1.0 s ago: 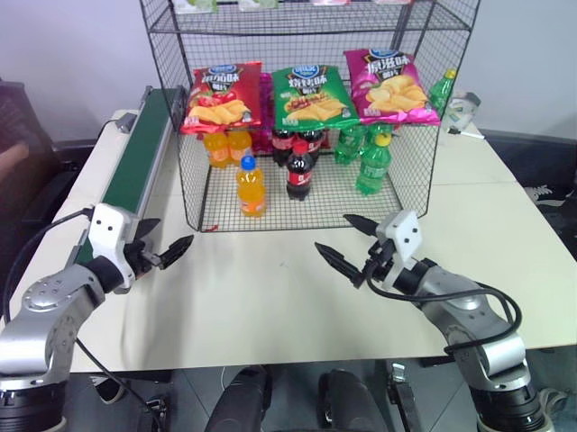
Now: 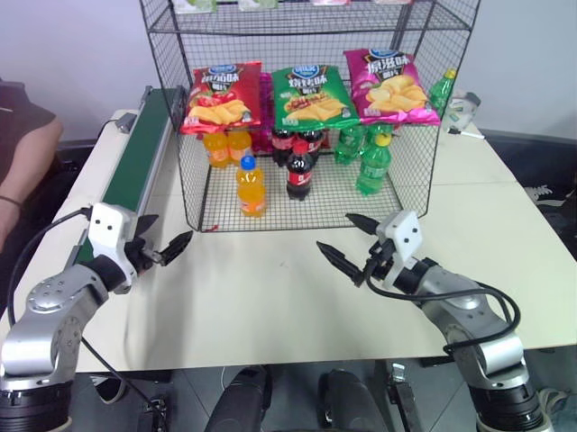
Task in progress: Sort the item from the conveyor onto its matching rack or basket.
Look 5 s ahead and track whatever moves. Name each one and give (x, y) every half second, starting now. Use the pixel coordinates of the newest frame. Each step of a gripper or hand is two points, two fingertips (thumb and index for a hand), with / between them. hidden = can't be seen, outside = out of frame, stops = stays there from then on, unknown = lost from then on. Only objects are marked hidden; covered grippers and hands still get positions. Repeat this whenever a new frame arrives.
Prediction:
orange soda bottle with blue cap: (251, 187) (208, 163) (156, 132) (103, 101) (128, 93) (131, 106) (126, 120) (115, 139) (105, 159) (92, 181) (78, 209)
left gripper: (159, 215)/(193, 231) (157, 215)/(192, 231) (157, 216)/(191, 231) (156, 217)/(190, 231) (117, 212)/(158, 216) (101, 211)/(144, 212) (92, 211)/(137, 210) (79, 210)/(125, 208) (60, 208)/(108, 204) (54, 207)/(104, 203) (51, 205)/(101, 199)
right gripper: (316, 241)/(345, 214) (317, 239)/(346, 213) (317, 237)/(346, 211) (317, 236)/(346, 209) (314, 236)/(343, 209) (312, 234)/(341, 207) (310, 232)/(339, 205) stops
human hand: outside outside outside (72, 56)/(96, 57) (101, 66)/(119, 64) outside outside outside outside outside outside

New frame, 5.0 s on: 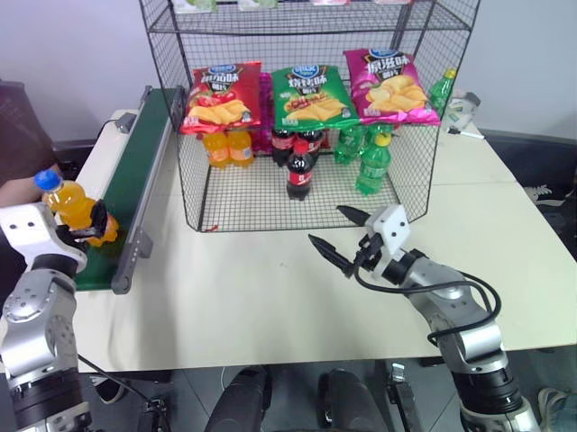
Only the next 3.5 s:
orange soda bottle with blue cap: (78, 209) (76, 223) (142, 177) (212, 188) (234, 185) (232, 187) stops
left gripper: (51, 205)/(101, 199) (56, 205)/(92, 200) (129, 162)/(169, 164) (199, 174)/(231, 175) (218, 169)/(247, 170) (212, 170)/(244, 171) (199, 171)/(237, 173) (162, 199)/(197, 216)
right gripper: (307, 234)/(336, 206) (307, 235)/(336, 206) (307, 229)/(336, 201) (317, 226)/(347, 199) (318, 226)/(348, 199) (318, 226)/(348, 199) (318, 226)/(348, 199) (344, 230)/(372, 201)

